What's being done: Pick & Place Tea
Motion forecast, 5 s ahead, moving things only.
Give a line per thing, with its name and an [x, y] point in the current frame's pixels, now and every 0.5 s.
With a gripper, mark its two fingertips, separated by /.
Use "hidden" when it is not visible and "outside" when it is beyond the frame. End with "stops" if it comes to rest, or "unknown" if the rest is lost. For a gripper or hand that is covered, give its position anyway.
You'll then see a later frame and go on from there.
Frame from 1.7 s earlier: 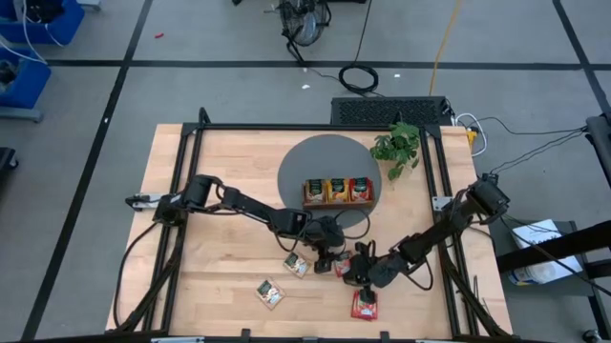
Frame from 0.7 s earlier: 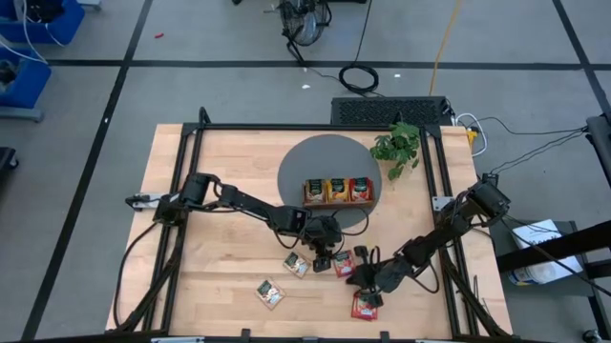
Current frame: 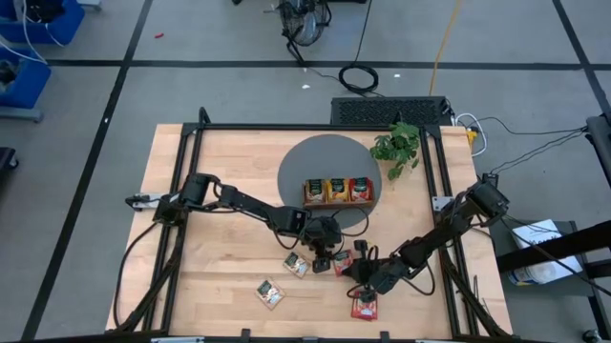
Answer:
robot's left gripper: [334, 248]/[334, 260] [333, 251]/[333, 263] [331, 261]/[330, 273] [336, 257]/[336, 267] [335, 265]/[335, 265] [333, 261]/[332, 266] [334, 256]/[334, 264] [334, 262]/[334, 262] [335, 260]/[335, 260] [335, 253]/[335, 253] [335, 249]/[335, 249]
robot's right gripper: [342, 274]/[342, 274] [345, 272]/[345, 272] [345, 270]/[345, 270] [345, 270]/[345, 270] [345, 269]/[345, 269] [345, 269]/[345, 269] [345, 269]/[345, 269] [342, 271]/[342, 271] [343, 277]/[341, 270] [350, 263]/[350, 250] [349, 261]/[349, 248]

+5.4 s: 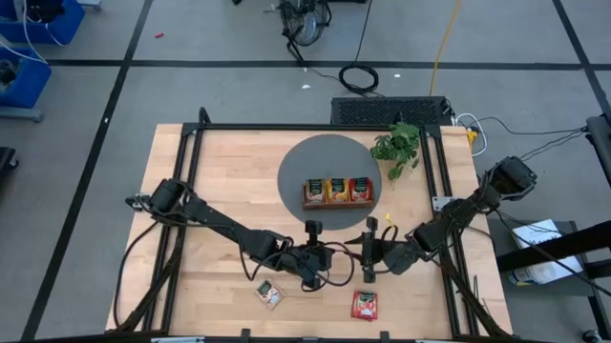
red tea packet: hidden hidden [353, 223] [360, 197] [362, 193] stops
robot's left gripper: [336, 248]/[336, 248] [334, 247]/[334, 251] [303, 255]/[302, 266] [292, 266]/[292, 267] [291, 257]/[291, 260] [292, 257]/[292, 260] [293, 255]/[293, 259] [292, 255]/[292, 259] [288, 253]/[289, 257] [283, 258]/[284, 261] [281, 259]/[281, 262]
robot's right gripper: [343, 252]/[343, 245] [343, 250]/[343, 249] [357, 220]/[357, 220] [361, 198]/[361, 198] [362, 188]/[362, 188] [363, 190]/[363, 190] [363, 190]/[363, 187] [356, 191]/[357, 182] [344, 238]/[344, 237] [314, 262]/[314, 262] [314, 268]/[314, 268]

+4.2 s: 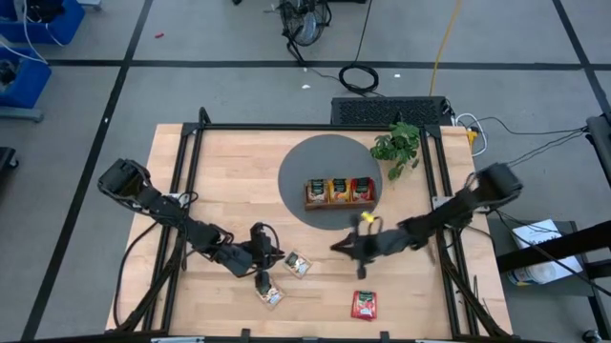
robot's left gripper: [286, 254]/[286, 257] [281, 260]/[282, 263] [281, 260]/[281, 263] [284, 258]/[284, 261] [285, 259]/[286, 262] [285, 259]/[286, 262] [283, 254]/[286, 262] [279, 252]/[284, 265] [291, 264]/[295, 275] [289, 264]/[291, 271] [292, 268]/[292, 269]
robot's right gripper: [329, 247]/[329, 247] [312, 263]/[312, 263] [316, 273]/[315, 273] [315, 268]/[315, 268] [319, 277]/[319, 277] [306, 278]/[306, 278] [304, 269]/[304, 269] stops

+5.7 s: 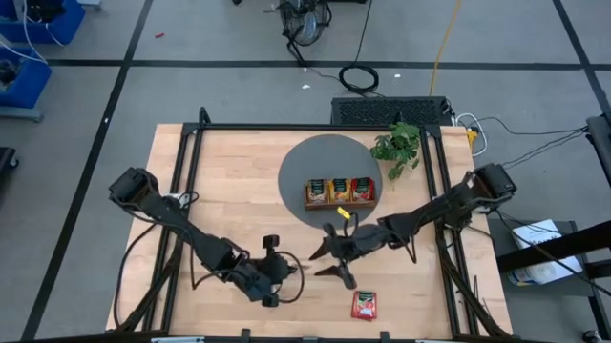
beige tea packet: hidden [304, 258] [306, 253] [305, 251] [308, 249] [311, 245] [307, 234] [304, 223] [310, 206] [317, 192] [318, 192]
robot's left gripper: [297, 269]/[297, 270] [299, 261]/[299, 262] [304, 255]/[304, 256] [298, 252]/[298, 259] [299, 241]/[302, 259] [305, 240]/[308, 257] [308, 246]/[308, 247] [298, 228]/[298, 228] [300, 193]/[300, 193] [311, 187]/[311, 187] [314, 192]/[314, 192]
robot's right gripper: [313, 274]/[309, 260] [308, 264]/[304, 251] [304, 256]/[302, 246] [306, 250]/[306, 249] [314, 250]/[314, 249] [313, 245]/[313, 245] [312, 244]/[312, 244] [325, 250]/[325, 239] [337, 268]/[333, 256] [347, 250]/[345, 243] [356, 246]/[354, 240]

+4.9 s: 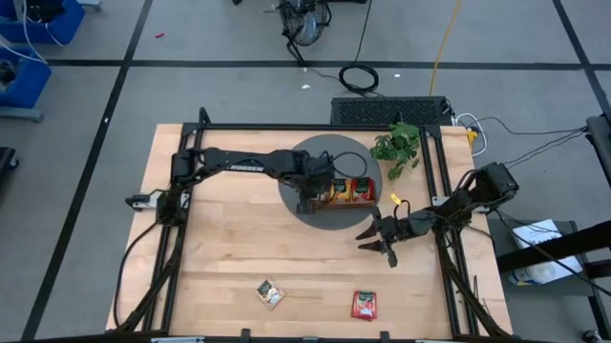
robot's left gripper: [314, 192]/[314, 192] [313, 192]/[313, 195] [313, 174]/[314, 189] [315, 260]/[315, 261] [302, 299]/[302, 299] [310, 293]/[310, 294] [312, 299]/[312, 300] [316, 297]/[316, 297] [317, 294]/[316, 297] stops
robot's right gripper: [356, 246]/[354, 240] [355, 246]/[354, 240] [356, 246]/[354, 240] [358, 252]/[355, 245] [348, 267]/[345, 260] [340, 276]/[339, 272] [367, 311]/[367, 311] [378, 319]/[378, 319] [370, 301]/[370, 301] [357, 284]/[357, 284] [359, 300]/[359, 300]

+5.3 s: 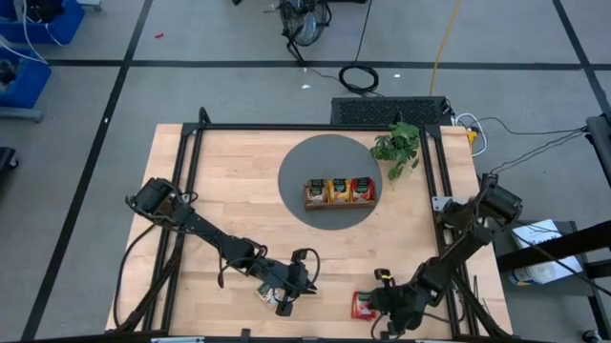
red tea packet: [364, 305] [350, 291] [346, 284] [342, 281] [342, 281] [341, 279] [332, 276] [320, 275] [319, 277] [323, 275] [327, 272]
red tea packet: [363, 307] [348, 292] [344, 285] [341, 283] [341, 283] [341, 282] [332, 288] stops
robot's left gripper: [318, 291]/[317, 294] [318, 289]/[318, 293] [328, 284]/[327, 290] [336, 274]/[332, 286] [339, 274]/[336, 284] [340, 278]/[340, 278] [332, 276]/[332, 277] [315, 278]/[315, 278] [313, 281]/[313, 281] [318, 278]/[318, 278] [324, 275]/[324, 275]
robot's right gripper: [368, 310]/[368, 310] [358, 289]/[358, 289] [355, 281]/[355, 281] [352, 278]/[352, 278] [352, 279]/[352, 279] [349, 280]/[349, 280] [345, 281]/[345, 281] [341, 279]/[340, 276] [330, 269]/[330, 260] [330, 272]/[328, 265] [330, 273]/[329, 266]

